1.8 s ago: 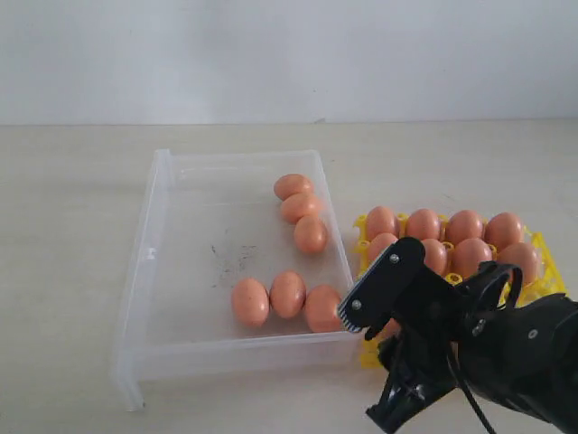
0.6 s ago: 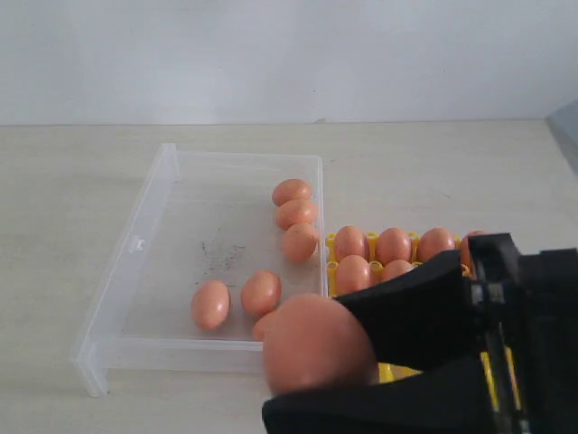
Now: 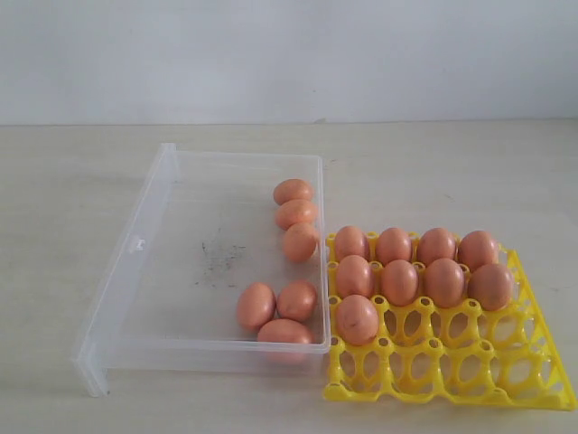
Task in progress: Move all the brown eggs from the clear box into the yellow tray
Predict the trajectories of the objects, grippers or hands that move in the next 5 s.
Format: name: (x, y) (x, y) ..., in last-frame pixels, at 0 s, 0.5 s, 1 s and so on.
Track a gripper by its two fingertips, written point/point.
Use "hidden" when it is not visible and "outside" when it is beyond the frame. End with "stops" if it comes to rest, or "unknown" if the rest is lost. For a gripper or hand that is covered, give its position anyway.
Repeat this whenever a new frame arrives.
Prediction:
yellow egg tray: (443, 320) (443, 320) (443, 320) (443, 320) (442, 319) (439, 316) (436, 313) (447, 306) stops
brown egg: hidden hidden (516, 188) (489, 226) (440, 282) (399, 298) (395, 303) (410, 300) stops
brown egg: (351, 245) (351, 245) (351, 245) (351, 245) (351, 245) (352, 242) (352, 239) (361, 232) (361, 231) stops
brown egg: (394, 247) (394, 247) (394, 247) (394, 247) (394, 246) (394, 244) (394, 242) hidden (404, 234) stops
brown egg: (436, 247) (436, 247) (436, 247) (436, 247) (436, 247) (436, 246) (436, 244) hidden (446, 235) stops
brown egg: (478, 250) (478, 250) (478, 250) (478, 250) (478, 250) (478, 250) (478, 249) hidden (487, 240) stops
brown egg: (354, 277) (354, 277) (354, 277) (354, 277) (354, 276) (353, 273) (352, 269) (363, 262) (364, 261) (363, 258) (362, 255)
brown egg: (399, 281) (399, 281) (399, 281) (399, 281) (399, 281) (398, 278) (396, 276) hidden (407, 266) (406, 262) (406, 260)
brown egg: (443, 282) (443, 282) (443, 282) (443, 282) (443, 282) (440, 280) (439, 278) (451, 269) stops
brown egg: (490, 287) (490, 287) (490, 287) hidden hidden hidden hidden hidden (498, 274) hidden hidden
brown egg: (357, 319) (357, 319) (357, 319) (357, 319) (355, 318) (349, 315) (346, 310) (360, 302) (361, 301) (360, 297) (360, 294)
robot's right gripper: outside outside (422, 158)/(466, 149) (428, 261)/(467, 243) (406, 292)/(443, 278) (373, 317)/(407, 306) (368, 320)/(411, 307) (377, 222)/(435, 210) (427, 58)/(467, 55) (398, 294)/(399, 294) (430, 317)/(430, 316)

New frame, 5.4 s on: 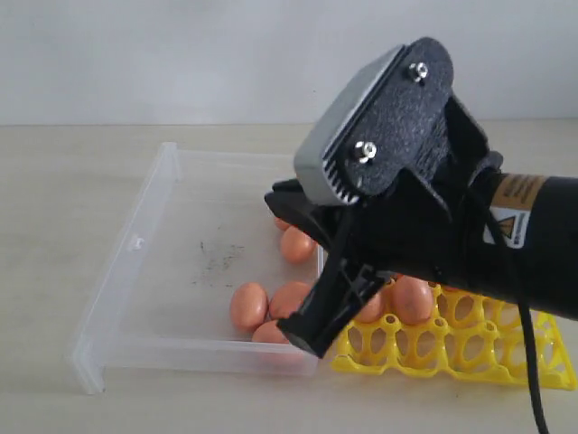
clear plastic box: (213, 266) (213, 266) (213, 266) (218, 266) (226, 266) stops
brown egg: (249, 307) (249, 307) (249, 307) (258, 307) (269, 295) (256, 251) (276, 210) (445, 282) (490, 273) (476, 275) (469, 283)
brown egg: (292, 303) (292, 303) (294, 296) (298, 287) hidden (309, 273) stops
brown egg: (281, 342) (281, 342) (281, 340) (291, 333) (304, 329) (302, 325) stops
robot's right gripper: (279, 209)/(279, 209) (198, 207)/(202, 205) (227, 292)/(277, 287) (233, 285)/(281, 282) (248, 309)/(285, 304) (218, 258)/(249, 243) (241, 198)/(276, 181) (417, 285)/(457, 272) (475, 272)/(517, 271) (443, 266)/(483, 262) (440, 280)/(480, 274)

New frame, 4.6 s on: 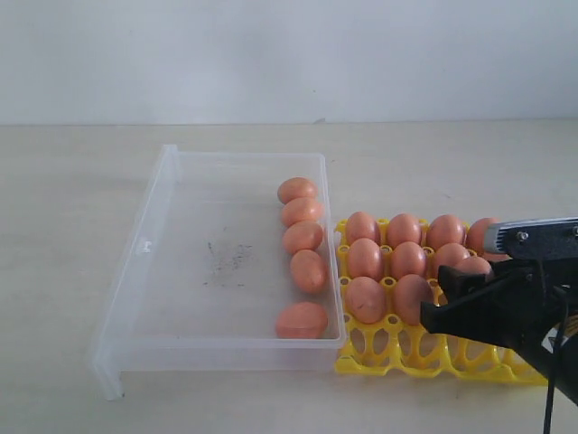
clear plastic box: (226, 266) (226, 266) (226, 266) (226, 266) (226, 266) (226, 266) (226, 266) (226, 266) (226, 266) (234, 265) (256, 267)
yellow egg tray: (450, 304) (450, 304) (450, 304) (450, 304) (450, 304) (450, 304) (450, 304) (450, 304) (450, 304) (459, 302) (481, 300)
brown egg: (414, 299) (414, 299) (414, 299) (414, 299) (414, 299) (414, 299) (414, 299) (414, 299) (414, 299) (423, 299) (446, 299)
brown egg: (471, 278) (469, 284) (468, 287) (466, 292) (465, 297) (463, 302) (463, 302) (463, 302) (463, 302) (471, 300) (493, 297)
brown egg: (303, 238) (303, 238) (303, 238) (303, 238) (303, 238) (303, 238) (303, 238) (303, 238) (303, 238) (309, 236) (323, 248)
brown egg: (309, 271) (309, 271) (309, 271) (309, 271) (309, 271) (309, 271) (309, 271) (309, 271) (309, 271) (316, 270) (330, 279)
brown egg: (301, 322) (301, 322) (301, 322) (301, 322) (301, 322) (301, 322) (301, 322) (301, 322) (301, 322) (310, 320) (334, 321)
brown egg: (362, 231) (362, 231) (362, 231) hidden hidden hidden (362, 231) (362, 231) (362, 231) (365, 232) (382, 235)
brown egg: (404, 232) (404, 232) (404, 232) (404, 232) (404, 232) (404, 232) (404, 232) (404, 232) (404, 232) (407, 232) (423, 232)
brown egg: (446, 233) (446, 233) (446, 233) (446, 233) (446, 233) (446, 233) (446, 233) (446, 233) (446, 233) (448, 232) (463, 230)
brown egg: (487, 237) (487, 237) (487, 237) (487, 237) (487, 237) (487, 237) (487, 237) (487, 237) (487, 237) (488, 234) (502, 230)
brown egg: (365, 259) (365, 259) (365, 259) (365, 259) (365, 259) (365, 259) (365, 259) (365, 259) (365, 259) (371, 261) (390, 263)
brown egg: (408, 262) (408, 262) (408, 262) (408, 262) (408, 262) (408, 262) (408, 262) (408, 262) (408, 262) (414, 262) (433, 262)
brown egg: (452, 266) (452, 266) (452, 266) (452, 266) (452, 266) (452, 266) (452, 266) (452, 266) (452, 266) (458, 263) (476, 260)
brown egg: (499, 269) (499, 269) (499, 269) (499, 269) (499, 269) (499, 269) (499, 269) (499, 269) (499, 269) (503, 266) (520, 262)
brown egg: (365, 299) (365, 299) (365, 299) (365, 299) (365, 299) (365, 299) (365, 299) (365, 299) (365, 299) (375, 301) (398, 303)
robot's right gripper: (442, 275)/(482, 270) (439, 283)/(478, 276) (437, 286)/(478, 278) (448, 215)/(505, 208) (249, 108)/(249, 107) (289, 152)/(289, 152) (361, 106)/(361, 106) (322, 175)/(323, 175) (262, 265)/(304, 246) (278, 270)/(322, 253) (291, 267)/(335, 260)

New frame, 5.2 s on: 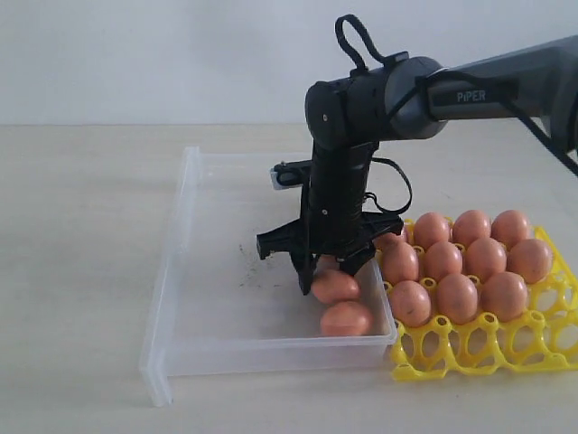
clear plastic box: (266, 268) (290, 268) (319, 266) (335, 267) (372, 269) (372, 269) (372, 269) (372, 269) (372, 269) (353, 270) (276, 274)
yellow egg tray: (492, 299) (516, 297) (541, 294) (551, 294) (571, 294) stops
brown egg: (457, 298) (481, 297) (508, 294) (524, 293) (567, 291) stops
brown egg: (504, 296) (527, 293) (554, 290) (559, 290) hidden hidden hidden hidden hidden hidden hidden
brown egg: hidden hidden hidden hidden (412, 214) (412, 214) (412, 214) (412, 214) (412, 214) hidden (342, 227)
brown egg: (329, 256) hidden (369, 251) (381, 256) (422, 252) (428, 253) (430, 250) (430, 250) (430, 250) (421, 258) (295, 265)
brown egg: (335, 287) (373, 295) (398, 291) (412, 290) (448, 285) (446, 287) (446, 287) (447, 287) (447, 287) (424, 291) (319, 308)
brown egg: (346, 322) (375, 334) (404, 329) (417, 327) (456, 320) (459, 322) (458, 322) (457, 322) (457, 322) (432, 328) (332, 352)
brown egg: (391, 236) (409, 233) (432, 230) (446, 231) (482, 231) (482, 231) (482, 231) (482, 231) hidden (482, 231) (482, 231)
brown egg: (432, 231) (451, 230) (474, 228) (487, 228) (523, 227) stops
brown egg: (471, 230) (490, 227) (513, 225) (526, 225) (561, 222) stops
brown egg: (511, 230) (529, 226) (552, 224) (556, 224) hidden hidden hidden hidden hidden hidden hidden
brown egg: (400, 263) (422, 263) (447, 260) (462, 259) (502, 259) stops
brown egg: (443, 262) (464, 260) (489, 258) (504, 258) (544, 257) stops
brown egg: (485, 259) (506, 258) (531, 255) (544, 255) (576, 253) stops
brown egg: (529, 260) (549, 258) (573, 255) (576, 255) hidden hidden hidden hidden hidden hidden hidden
brown egg: (410, 303) (435, 302) (462, 299) (479, 299) (525, 299) stops
robot's right gripper: (303, 287)/(342, 279) (332, 288)/(370, 251) (356, 291)/(398, 250) (382, 305)/(426, 264) (391, 134)/(459, 93) outside outside outside (409, 261)/(409, 261) (306, 294)/(306, 294) (179, 271)/(179, 271)

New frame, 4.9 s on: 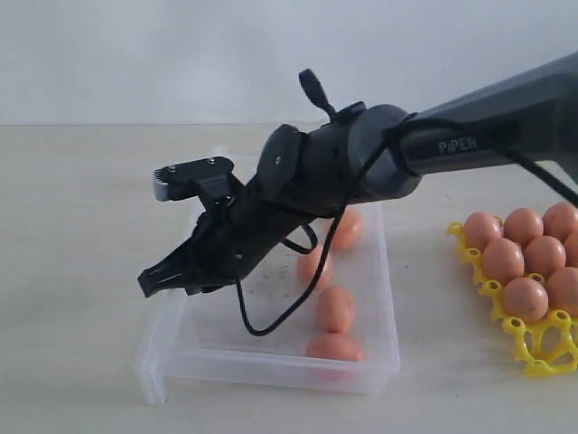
clear plastic box: (278, 274) (269, 275) (269, 275) (269, 275) (269, 275) (269, 275) (217, 276) (204, 277) stops
yellow egg tray: (571, 294) (571, 294) (571, 294) (571, 294) (571, 294) (532, 290) (466, 299) (452, 301) stops
brown egg: (567, 291) (567, 291) (567, 291) (567, 291) (567, 291) (529, 290) (462, 302) (448, 305) stops
brown egg: hidden hidden hidden hidden hidden (555, 274) (493, 281) (478, 283) stops
brown egg: hidden (300, 204) (306, 200) (312, 195) (318, 193) (318, 193) (287, 196) (277, 208) (295, 215) (302, 217) (303, 217)
brown egg: (345, 229) (331, 222) (344, 234) (351, 241) (351, 241) (351, 241) (307, 244) (287, 245) (296, 247) stops
brown egg: (315, 269) (212, 250) (242, 238) (272, 220) (292, 204) (291, 204) (256, 204) (238, 205) (244, 215) (260, 239) (261, 245)
brown egg: (335, 310) (256, 300) (244, 295) (257, 306) (301, 327) (309, 329) (246, 331) (195, 337) (205, 338) (238, 335) (245, 335)
brown egg: (334, 354) (325, 347) (313, 342) (317, 337) (344, 336) (351, 336) (287, 339) (237, 333) (247, 329) (277, 318) (285, 316)
brown egg: (482, 231) (482, 231) (482, 231) (482, 231) (482, 231) (437, 241) (365, 263) (350, 268) stops
brown egg: (523, 227) (523, 227) (523, 227) (523, 227) (523, 227) (474, 230) (399, 244) (384, 248) stops
brown egg: (561, 222) (561, 222) (561, 222) (561, 222) (561, 222) (508, 220) (429, 228) (413, 231) hidden (413, 231) (413, 231)
brown egg: hidden hidden hidden hidden hidden (527, 210) (458, 215) (441, 216) hidden (441, 216) (441, 216)
brown egg: (502, 259) (502, 259) (502, 259) (502, 259) (502, 259) (462, 269) (396, 291) (382, 296) stops
brown egg: (544, 257) (544, 257) (544, 257) (544, 257) (544, 257) (499, 258) (429, 271) (415, 275) hidden (415, 275) (415, 275)
brown egg: (576, 253) (576, 253) (576, 253) (576, 253) (576, 253) (532, 247) (459, 252) (443, 254) hidden (443, 254) (443, 254)
brown egg: hidden hidden hidden hidden hidden (556, 233) (490, 236) (473, 237) hidden (473, 237) (473, 237)
brown egg: (525, 299) (525, 299) (525, 299) (525, 299) (525, 299) (491, 307) (430, 328) (416, 333) stops
robot's right gripper: (185, 286)/(185, 286) (324, 195)/(324, 195) (557, 368)/(557, 368) outside outside outside (506, 278)/(506, 278) (474, 132)/(474, 132) (384, 194)/(384, 194) (374, 143)/(374, 143) (226, 197)/(262, 189)

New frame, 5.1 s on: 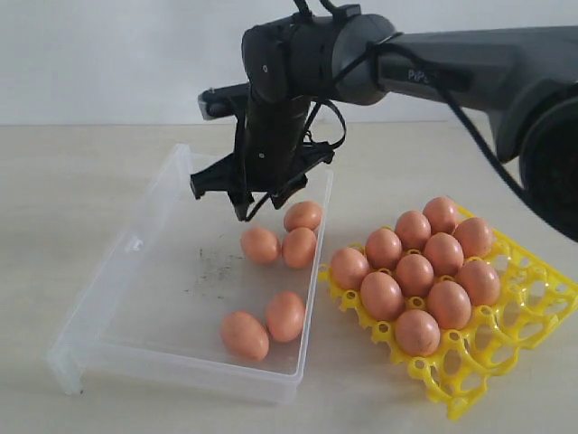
brown egg: (299, 248) (299, 248) (298, 250) (295, 263) (297, 262) stops
robot's right gripper: (236, 213)/(270, 203) (230, 246)/(274, 232) (222, 237)/(266, 225) (257, 242)/(300, 222) (254, 242)/(302, 228) (269, 193)/(316, 180) (242, 21)/(243, 18) (412, 152)/(412, 152) (517, 138)/(517, 138) (306, 52)/(306, 52) (270, 204)/(293, 206)

